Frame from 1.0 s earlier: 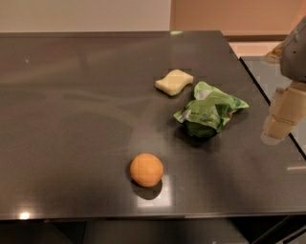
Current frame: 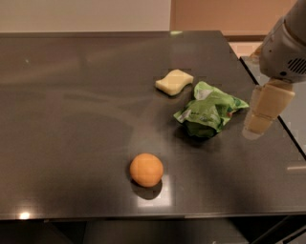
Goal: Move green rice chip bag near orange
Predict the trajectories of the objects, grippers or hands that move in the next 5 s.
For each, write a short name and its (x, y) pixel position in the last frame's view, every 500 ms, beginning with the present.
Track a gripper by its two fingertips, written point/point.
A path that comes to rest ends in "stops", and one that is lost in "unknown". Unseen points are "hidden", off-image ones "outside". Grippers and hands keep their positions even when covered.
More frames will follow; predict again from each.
green rice chip bag: (209, 110) (209, 110) (209, 110) (209, 110) (209, 110) (209, 110) (209, 110) (210, 110) (211, 110) (210, 114) (210, 121)
robot gripper: (250, 136)/(250, 60) (229, 138)/(232, 68) (213, 144)/(220, 76) (203, 148)/(213, 81) (201, 150)/(211, 86) (199, 149)/(210, 90) (200, 141)/(208, 97) (201, 133)/(207, 101) (205, 126)/(207, 100) (206, 132)/(206, 104) (208, 141)/(207, 112)

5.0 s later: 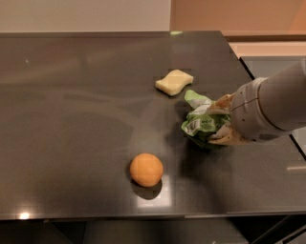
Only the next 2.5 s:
green rice chip bag: (210, 121) (209, 127) (201, 134) (193, 142) (184, 149) (182, 152)
robot gripper: (208, 141)/(207, 112) (212, 150)/(209, 119) (210, 161)/(206, 129) (204, 169)/(197, 137) (197, 176)/(188, 144) (195, 179)/(186, 148)

